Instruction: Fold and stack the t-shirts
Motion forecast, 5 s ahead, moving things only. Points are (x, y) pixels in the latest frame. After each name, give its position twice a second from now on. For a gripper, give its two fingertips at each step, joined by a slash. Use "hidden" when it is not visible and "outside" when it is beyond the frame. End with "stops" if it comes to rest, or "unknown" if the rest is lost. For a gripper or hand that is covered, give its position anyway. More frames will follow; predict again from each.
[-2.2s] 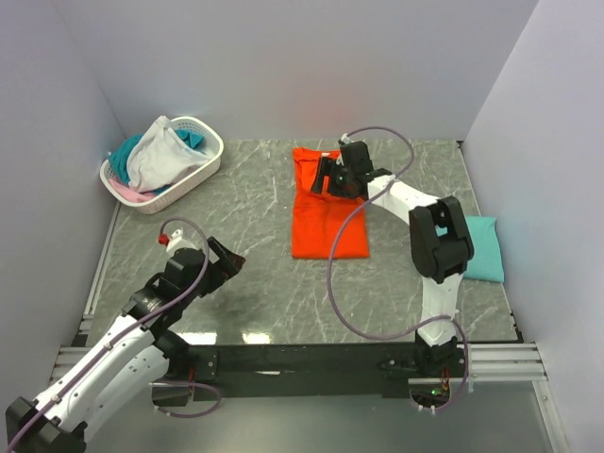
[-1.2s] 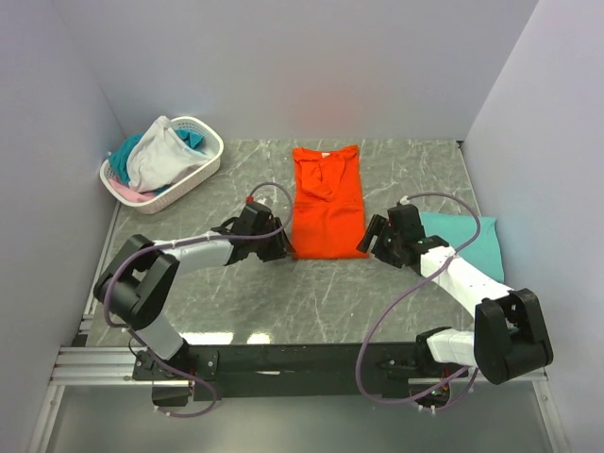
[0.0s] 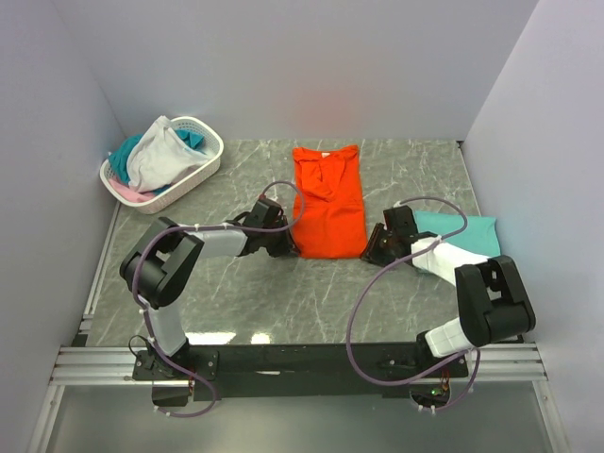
orange t-shirt: (328, 204) (328, 203) (329, 216) (328, 234) (328, 252) (327, 249) (327, 246) (327, 243) stops
robot's left gripper: (299, 252)/(299, 252) (297, 251)/(297, 251) (288, 252)/(288, 252) (281, 251)/(281, 251) (284, 246)/(284, 246) (285, 223)/(285, 223) (289, 212)/(289, 212) (292, 205)/(292, 205) (296, 201)/(296, 201) (299, 204)/(301, 203) (275, 194)/(301, 186)
robot's right gripper: (361, 256)/(369, 260) (363, 256)/(363, 256) (364, 266)/(364, 266) (355, 297)/(355, 297) (358, 281)/(358, 281) (362, 257)/(362, 257) (362, 245)/(362, 245) (365, 233)/(365, 233) (365, 224)/(365, 224) (368, 224)/(368, 224) (378, 196)/(403, 209)

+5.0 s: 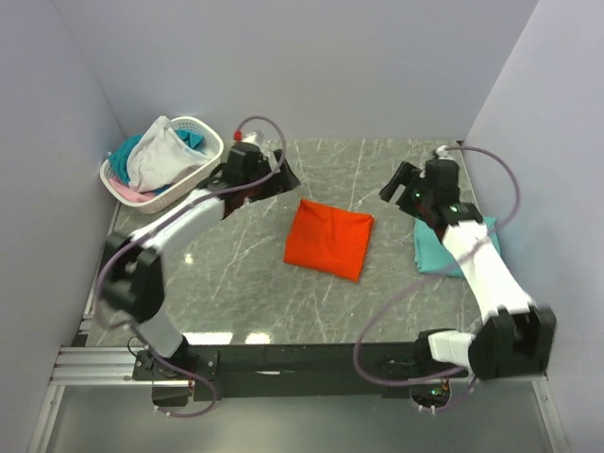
orange t-shirt: (327, 239) (327, 239) (327, 239) (330, 239) (332, 239) (350, 239) (392, 239) (423, 237) (436, 234) (445, 232) (453, 236)
robot's left gripper: (272, 191)/(298, 183) (215, 223)/(243, 209) (197, 246)/(221, 227) (196, 249)/(221, 230) stops
robot's right gripper: (382, 192)/(407, 206) (378, 218)/(402, 230) (359, 236)/(379, 246) (349, 244)/(365, 252) (348, 244)/(357, 248) (373, 244)/(373, 244) (421, 234)/(421, 234) (442, 222)/(442, 222) (450, 207)/(450, 207) (461, 212)/(461, 212) (477, 221)/(477, 221)

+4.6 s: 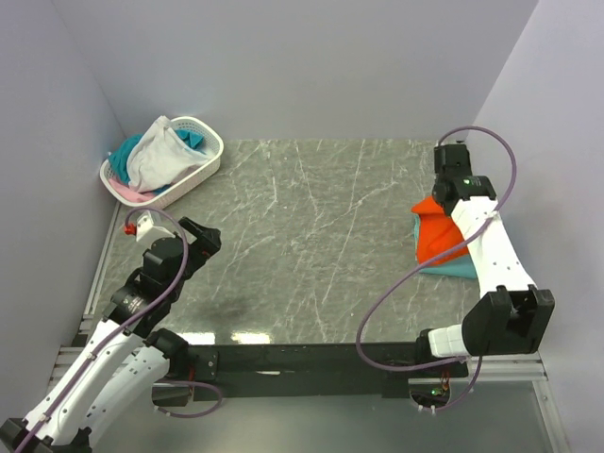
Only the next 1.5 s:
orange t-shirt: (448, 231) (454, 237) (458, 241) (459, 242)
robot's right gripper: (470, 211)/(470, 211) (478, 223)/(478, 223) (472, 230)/(503, 230) (459, 195)/(491, 209)

